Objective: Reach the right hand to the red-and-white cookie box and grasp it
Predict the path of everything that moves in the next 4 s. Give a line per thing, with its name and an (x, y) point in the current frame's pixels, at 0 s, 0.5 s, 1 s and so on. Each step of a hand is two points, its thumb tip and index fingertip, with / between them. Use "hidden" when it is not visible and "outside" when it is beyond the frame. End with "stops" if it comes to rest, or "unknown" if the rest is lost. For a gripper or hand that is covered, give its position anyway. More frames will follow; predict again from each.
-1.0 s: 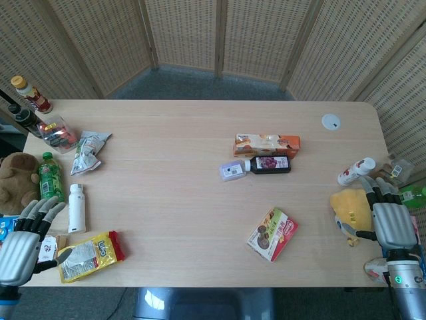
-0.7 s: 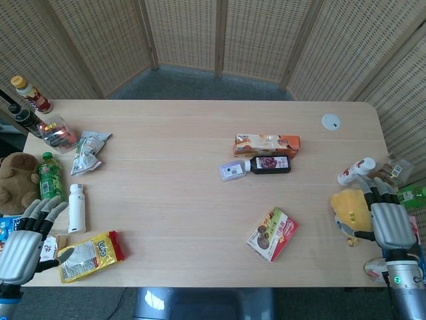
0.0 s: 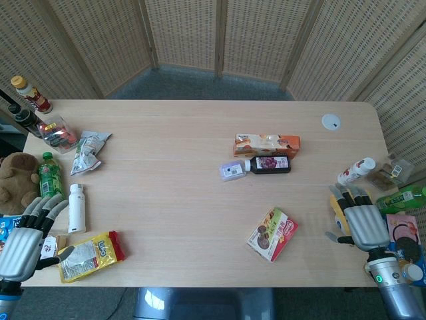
red-and-white cookie box: (273, 234) (273, 234) (273, 234) (273, 234) (272, 233) (271, 233) (273, 229) (276, 205) (280, 183)
left robot hand: (73, 247)/(68, 201) (71, 247)/(65, 201) (68, 247)/(62, 201) (65, 247)/(59, 201) (64, 248)/(57, 203) (63, 249)/(55, 203) (64, 249)/(57, 203) stops
right robot hand: (326, 233)/(331, 187) (312, 245)/(292, 205) (297, 251)/(272, 216) (285, 249)/(258, 220) (279, 248)/(250, 221) (278, 247)/(253, 220) (282, 244)/(260, 217) (287, 222)/(267, 188) (290, 203)/(274, 162)

